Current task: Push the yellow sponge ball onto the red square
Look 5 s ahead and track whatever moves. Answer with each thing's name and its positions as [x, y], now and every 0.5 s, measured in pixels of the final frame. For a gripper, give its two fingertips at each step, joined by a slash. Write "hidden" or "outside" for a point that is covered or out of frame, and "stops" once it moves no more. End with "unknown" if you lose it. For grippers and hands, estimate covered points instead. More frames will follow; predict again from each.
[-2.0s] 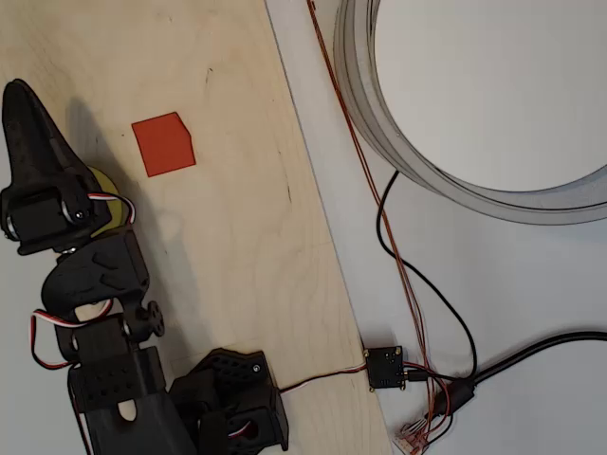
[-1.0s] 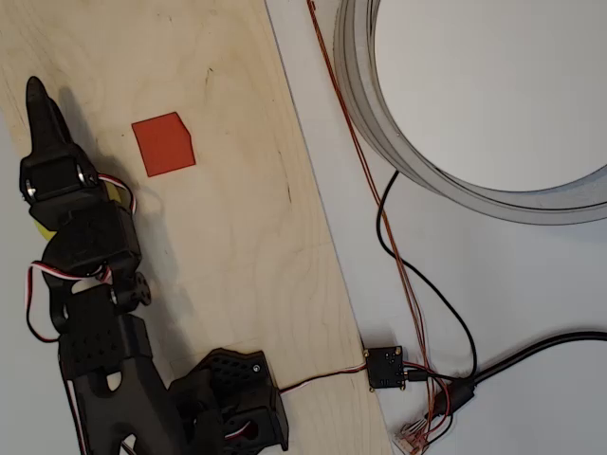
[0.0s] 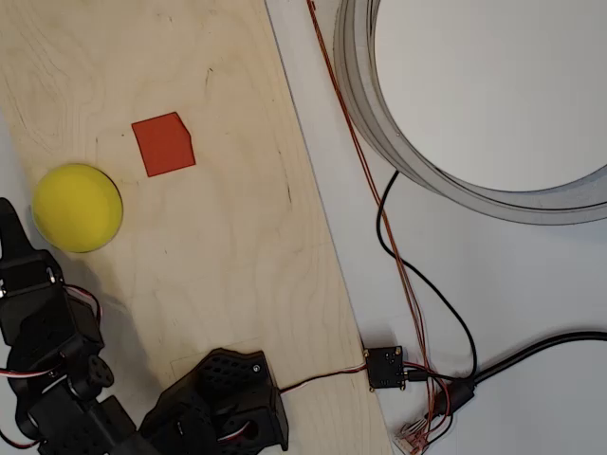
yellow sponge ball: [78, 208] [78, 208] [89, 196] [99, 184] [110, 173] [111, 170] [113, 166] [124, 159] [138, 151] [147, 146] [152, 143]
gripper: [9, 232]/[3, 206] [30, 230]/[28, 202] [32, 219]/[30, 192] [47, 206]/[44, 181] [68, 180]/[68, 157] [72, 169]/[72, 146] [81, 165]/[80, 142] [91, 154]/[88, 131] [107, 131]/[104, 109] [128, 121]/[127, 99] [135, 114]/[132, 92]

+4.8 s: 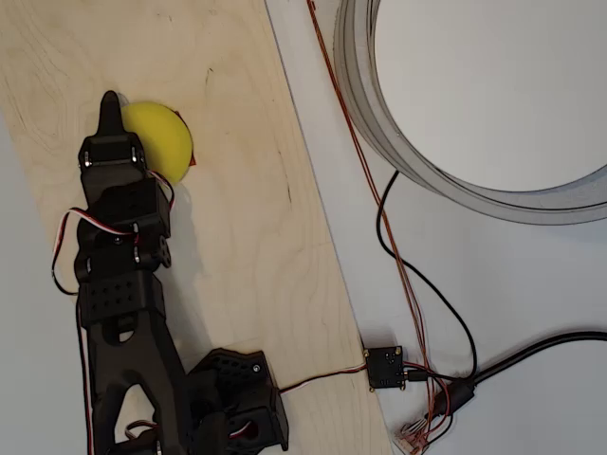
yellow sponge ball: [149, 145] [158, 140] [159, 138] [160, 138] [164, 143] stops
gripper: [131, 119]/[128, 97] [141, 110]/[139, 88] [143, 110]/[140, 88] [142, 110]/[141, 88] [143, 112]/[141, 90] [126, 119]/[126, 97] [120, 116]/[118, 93] [120, 110]/[118, 87] [160, 137]/[158, 116] [191, 159]/[192, 138] [190, 163]/[192, 141]

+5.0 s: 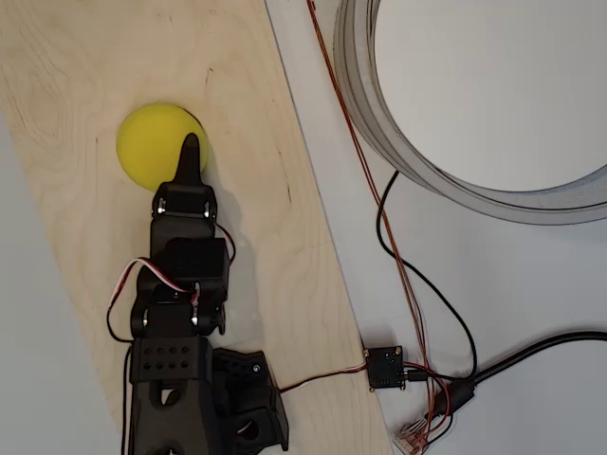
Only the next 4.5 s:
gripper: [190, 163]/[192, 141] [185, 155]/[187, 133] [167, 144]/[166, 123] [103, 125]/[97, 119] [105, 121]/[105, 121] [92, 117]/[68, 111] [78, 115]/[63, 115] [73, 118]/[70, 118] [71, 124]/[33, 128] [85, 123]/[85, 123]

